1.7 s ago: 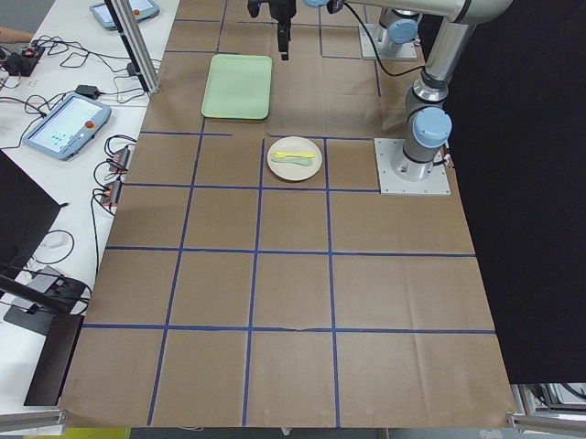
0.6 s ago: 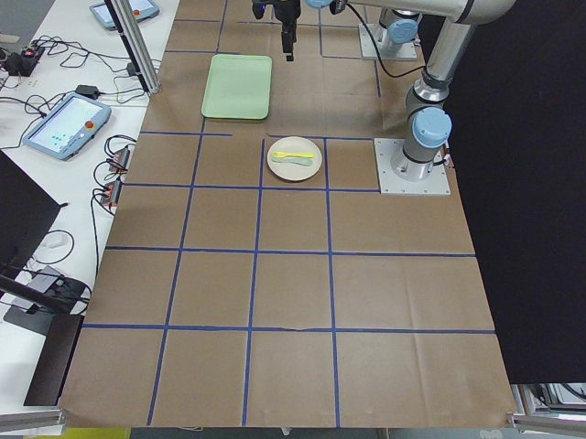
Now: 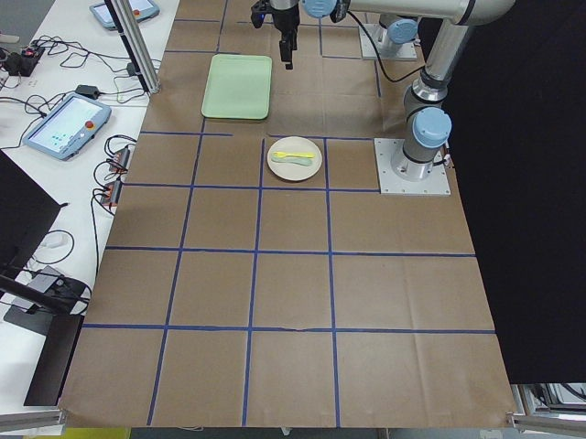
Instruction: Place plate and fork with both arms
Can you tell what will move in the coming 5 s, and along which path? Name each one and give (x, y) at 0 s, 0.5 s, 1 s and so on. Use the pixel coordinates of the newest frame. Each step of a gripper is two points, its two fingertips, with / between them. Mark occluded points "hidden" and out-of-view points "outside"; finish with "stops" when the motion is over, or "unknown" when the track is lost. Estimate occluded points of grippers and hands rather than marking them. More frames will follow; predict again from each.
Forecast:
cream round plate: (295, 158) (295, 158) (295, 158) (295, 158) (295, 158) (295, 158) (295, 157) (290, 148) (284, 137) (280, 131) hidden
yellow plastic fork: (293, 155) (293, 155) (293, 155) (293, 155) hidden hidden hidden hidden hidden (279, 127) hidden
pale green spoon: (293, 161) (293, 161) (293, 161) (293, 161) (293, 161) (293, 161) (293, 160) (288, 152) (282, 141) (278, 134) hidden
robot's left gripper: (290, 70)/(294, 52) (291, 110)/(295, 89) (286, 155)/(293, 133) (285, 181)/(291, 158) (286, 191)/(290, 168) (289, 186)/(291, 171) (291, 179)/(291, 176) (290, 176)/(290, 175) (285, 165)/(285, 164) (262, 134)/(262, 133) (232, 107)/(232, 106)

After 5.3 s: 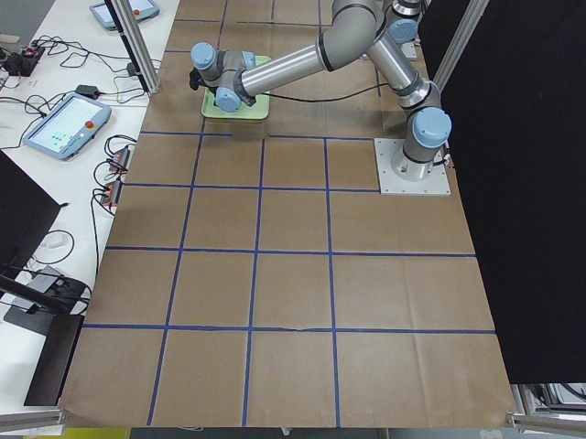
robot's left gripper: (227, 102)/(227, 102) (229, 101)/(230, 98) (228, 95)/(232, 77) (250, 66)/(256, 47) (285, 49)/(289, 31) stops
robot's right gripper: outside outside outside outside outside (242, 16)/(243, 2) (233, 50)/(234, 36) (232, 69)/(232, 54) (233, 79)/(234, 65) (234, 79)/(234, 69) (234, 79)/(235, 72)

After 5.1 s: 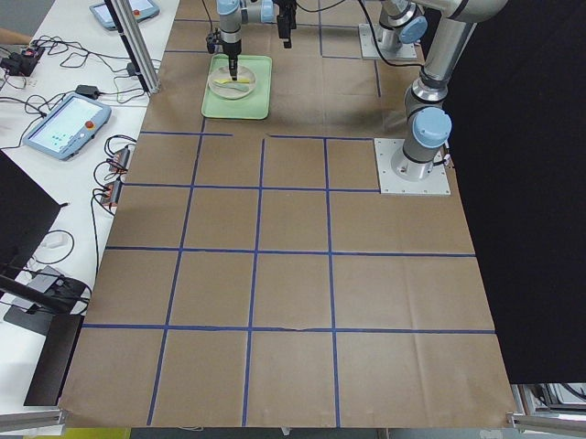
yellow plastic fork: (231, 80) (231, 80) (231, 80) (231, 78) (230, 74) (230, 68) (233, 54) (235, 53) (236, 58) stops
robot's right gripper: (235, 80)/(235, 73) (235, 83)/(236, 76) (235, 82)/(235, 76) (235, 81)/(235, 78) (234, 79)/(234, 76) (235, 71)/(235, 69) (237, 55)/(237, 53) (240, 56)/(241, 53) (240, 63)/(241, 61) (239, 61)/(240, 57) (240, 45)/(243, 32)

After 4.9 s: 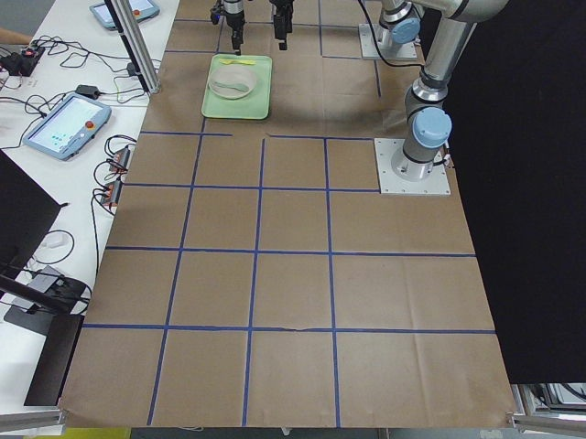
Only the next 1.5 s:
robot's right gripper: (239, 53)/(241, 41) (250, 16)/(252, 3) outside outside

